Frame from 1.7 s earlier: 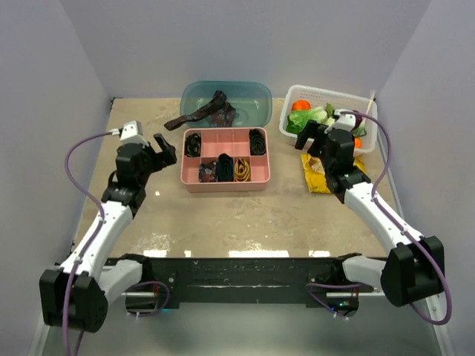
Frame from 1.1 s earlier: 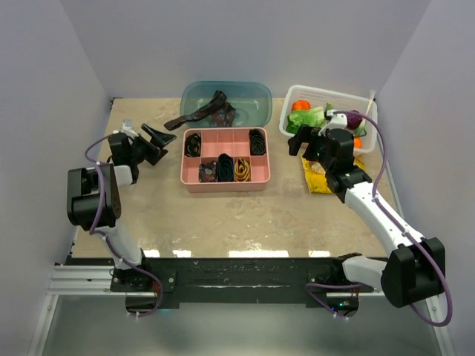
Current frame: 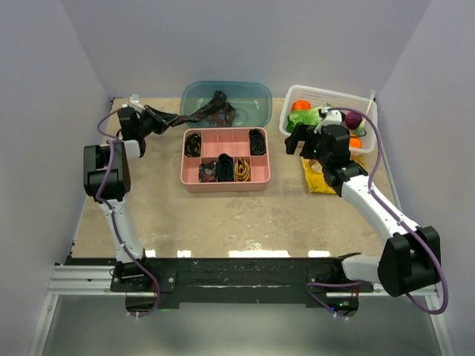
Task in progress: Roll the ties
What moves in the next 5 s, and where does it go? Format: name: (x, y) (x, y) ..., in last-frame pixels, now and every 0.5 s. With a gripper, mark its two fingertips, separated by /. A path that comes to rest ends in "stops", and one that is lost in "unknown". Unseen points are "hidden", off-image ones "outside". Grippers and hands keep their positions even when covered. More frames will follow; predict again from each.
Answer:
dark brown patterned tie: (212, 111) (199, 118) (189, 123) (191, 125) (187, 132) (183, 139) (189, 150) (201, 158) (226, 179) (253, 200) (255, 212)
robot's left gripper: (178, 115)/(178, 115) (173, 61)/(173, 61) (158, 88)/(158, 88) (152, 106)/(152, 106) (149, 117)/(149, 117) (153, 127)/(153, 128) (163, 147)/(163, 147) (163, 158)/(163, 158) (173, 145)/(173, 145) (183, 157)/(184, 157) (185, 181)/(185, 181)
robot's right gripper: (286, 140)/(309, 142) (263, 135)/(285, 136) (225, 144)/(242, 148) (210, 137)/(221, 149) (204, 126)/(213, 140) (194, 124)/(201, 138) (194, 132)/(196, 136) (200, 133)/(200, 133) (260, 112)/(260, 112) (302, 152)/(303, 152) (306, 186)/(306, 186)

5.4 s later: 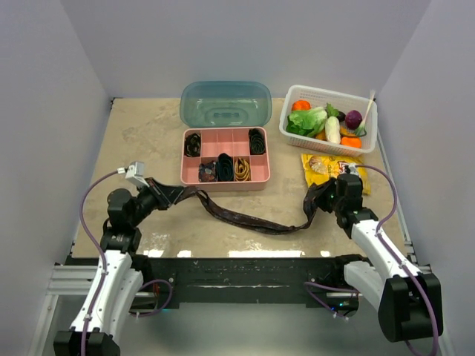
dark brown patterned tie: (258, 223) (258, 225) (258, 226) (259, 226) (256, 226) (253, 226) stops
robot's left gripper: (182, 187)/(182, 187) (178, 194)/(178, 194) (177, 203)/(177, 203) (177, 203)/(177, 203) (177, 201)/(177, 201) (174, 197)/(174, 197) (168, 197)/(170, 196) (148, 193)/(164, 186) (206, 206)/(206, 206) (237, 225)/(237, 225) (237, 220)/(237, 220)
robot's right gripper: (309, 194)/(309, 194) (312, 197)/(312, 197) (314, 187)/(333, 199) (317, 172)/(339, 182) (289, 201)/(290, 201) (293, 222)/(293, 222) (296, 235)/(296, 235) (293, 238)/(293, 238) (288, 227)/(288, 227) (274, 235)/(274, 235) (277, 235)/(277, 235)

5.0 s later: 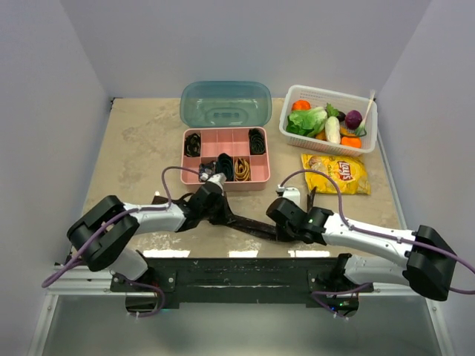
dark brown patterned tie: (251, 227) (239, 230) (242, 233) (254, 236) (256, 235) (258, 232) (273, 220) (273, 220) (273, 220) (282, 222) (292, 224)
robot's left gripper: (235, 218)/(235, 218) (215, 223)/(215, 223) (212, 223)/(212, 223) (208, 223)/(208, 223) (211, 220)/(211, 220) (215, 218)/(215, 218) (220, 215)/(220, 215) (215, 209)/(225, 206) (206, 197)/(226, 193) (184, 190)/(205, 183) (161, 197)/(179, 185)
robot's right gripper: (279, 233)/(279, 233) (284, 230)/(284, 230) (296, 238)/(296, 238) (294, 241)/(294, 241) (267, 236)/(267, 236) (271, 236)/(271, 236) (277, 220)/(277, 220) (273, 211)/(273, 211) (251, 216)/(251, 216) (266, 226)/(266, 226) (269, 212)/(269, 212)

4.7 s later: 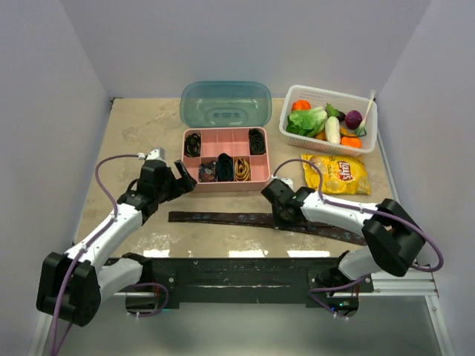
dark brown patterned tie: (289, 223) (293, 224) (294, 224) (295, 223) (296, 222) (298, 222) (298, 222) (299, 222) (297, 221) stops
robot's left gripper: (175, 191)/(195, 182) (159, 208)/(175, 194) (164, 213)/(174, 202) (170, 213)/(179, 205) (170, 213)/(179, 205) (172, 210)/(179, 205) (177, 209)/(177, 209) (178, 206)/(178, 206) (182, 201)/(182, 201) (187, 201)/(187, 201) (182, 196)/(182, 196)
robot's right gripper: (279, 226)/(279, 226) (246, 207)/(246, 207) (229, 215)/(229, 215) (233, 215)/(233, 215) (236, 211)/(236, 211) (211, 199)/(211, 199) (199, 212)/(199, 212) (192, 208)/(192, 208) (191, 209)/(191, 209) (191, 210)/(191, 210) (187, 211)/(187, 211)

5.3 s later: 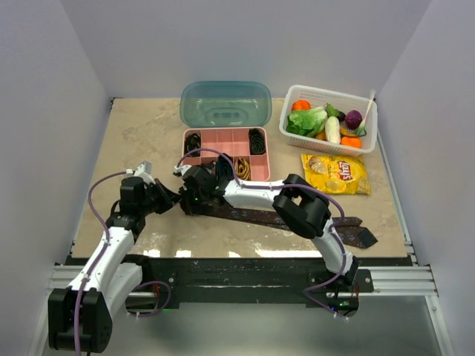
robot's left gripper: (181, 197)/(181, 197) (183, 199)/(183, 199) (188, 199)/(188, 199) (195, 202)/(195, 202) (193, 205)/(201, 201) (195, 203)/(200, 201) (188, 200)/(195, 197) (190, 203)/(191, 202) (193, 205)/(193, 205) (189, 205)/(194, 203) (172, 204)/(183, 197)
robot's right gripper: (186, 212)/(186, 212) (189, 192)/(189, 192) (200, 194)/(200, 194) (202, 193)/(202, 193) (201, 195)/(201, 195) (202, 196)/(202, 196) (200, 200)/(200, 200) (198, 200)/(198, 200) (194, 201)/(194, 201) (196, 206)/(196, 206) (196, 206)/(196, 206)

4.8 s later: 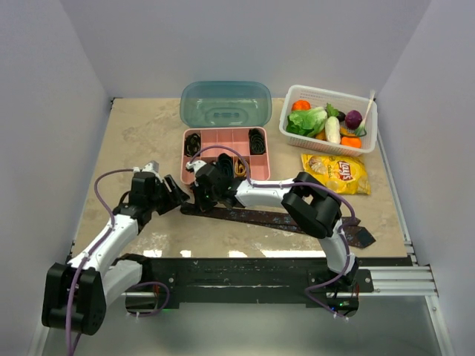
robot's left gripper: (176, 203)/(188, 196) (178, 210)/(185, 204) (183, 208)/(185, 207) (182, 207)/(184, 206) (182, 206)/(184, 205) (184, 203)/(185, 203) (190, 203)/(192, 202) (190, 203)/(191, 202) (187, 204)/(189, 203) (187, 206)/(189, 205) (192, 208)/(194, 208)
robot's right gripper: (196, 206)/(196, 206) (196, 206)/(196, 206) (196, 206)/(196, 206) (199, 206)/(199, 206) (194, 203)/(194, 203) (192, 208)/(192, 208) (195, 210)/(195, 210) (194, 210)/(194, 210) (193, 211)/(193, 211) (198, 204)/(198, 204) (208, 204)/(208, 204)

